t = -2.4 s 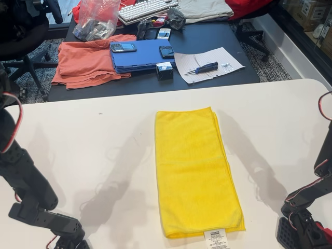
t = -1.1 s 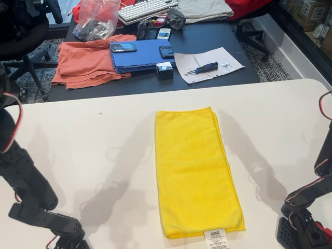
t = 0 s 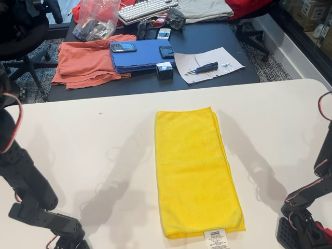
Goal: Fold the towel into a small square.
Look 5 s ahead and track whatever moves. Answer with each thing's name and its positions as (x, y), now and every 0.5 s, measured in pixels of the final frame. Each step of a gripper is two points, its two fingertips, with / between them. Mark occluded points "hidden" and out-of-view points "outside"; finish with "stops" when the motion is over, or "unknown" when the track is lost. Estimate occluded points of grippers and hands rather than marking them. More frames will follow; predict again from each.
yellow towel: (193, 172) (193, 172) (193, 172) (193, 172) (193, 172) (193, 172) (193, 172) (193, 172) (193, 175) (192, 182) (192, 179)
left gripper: outside outside outside outside outside (108, 73)/(109, 76) (113, 119)/(113, 122) (109, 125)/(109, 128) (107, 124)/(106, 127) (103, 120)/(102, 123) (95, 115)/(94, 119)
right gripper: outside outside outside outside outside (248, 47)/(247, 53) (237, 125)/(241, 130) (243, 199)/(254, 199) (227, 222)/(238, 219) (220, 242)/(225, 240) (220, 213)/(224, 214)

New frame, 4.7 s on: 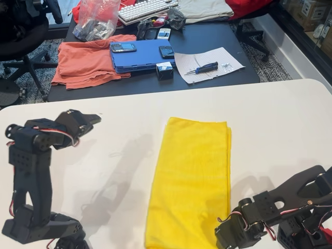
yellow towel: (191, 186) (193, 175) (197, 162) (202, 154) (202, 154) (202, 154) (202, 154) (202, 155) (201, 150) (196, 148) (196, 148)
left gripper: (100, 117)/(100, 121) (91, 114)/(91, 117) (88, 112)/(87, 115) (92, 111)/(91, 114) (94, 107)/(94, 110) (93, 106)/(93, 109) stops
right gripper: (219, 248)/(223, 248) (221, 190)/(224, 191) (228, 144)/(231, 146) (244, 109)/(249, 119) (237, 97)/(250, 117) (204, 129)/(222, 145) (188, 149)/(202, 159) (187, 154)/(196, 160) (187, 116)/(190, 119) (184, 81)/(199, 106) (203, 103)/(224, 121)

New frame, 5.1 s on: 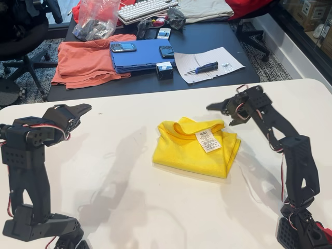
yellow towel: (196, 148) (196, 148) (196, 148) (196, 148) (196, 149) (196, 149) (195, 151) (187, 161) (192, 185) (193, 178) (196, 171)
right gripper: (206, 108)/(229, 125) (214, 108)/(226, 123) (206, 116)/(218, 131) (212, 118)/(220, 128) (215, 127)/(218, 130) (208, 120)/(211, 122) (197, 130)/(200, 133) (199, 151)/(203, 154) (194, 199)/(198, 201) (198, 164)/(201, 167) (211, 144)/(214, 147)

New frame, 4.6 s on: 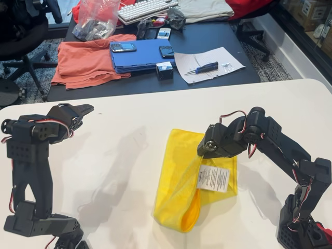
yellow towel: (193, 175) (196, 170) (199, 164) (200, 162) (200, 161) (200, 161) (200, 160) (200, 161) (200, 160) (200, 159) (201, 155)
left gripper: (93, 106)/(93, 109) (95, 107)/(95, 110) (97, 108)/(97, 111) (99, 109)/(99, 112) (100, 109)/(100, 112) stops
right gripper: (199, 154)/(202, 157) (214, 141)/(217, 145) (229, 129)/(232, 133) (234, 123)/(238, 129) (232, 121)/(239, 131) (230, 119)/(240, 134) (225, 135)/(237, 149) (218, 162)/(232, 172) (215, 154)/(224, 160) (210, 134)/(214, 137) (195, 109)/(201, 116)

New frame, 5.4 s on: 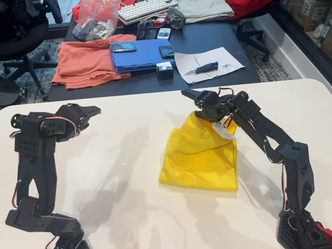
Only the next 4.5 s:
right gripper: (182, 92)/(196, 114) (180, 97)/(193, 113) (179, 103)/(191, 112) (177, 108)/(188, 110) (189, 108)/(201, 112) (201, 108)/(214, 114) (212, 108)/(226, 116) (207, 108)/(219, 115) (203, 113)/(214, 117) (206, 117)/(215, 120)

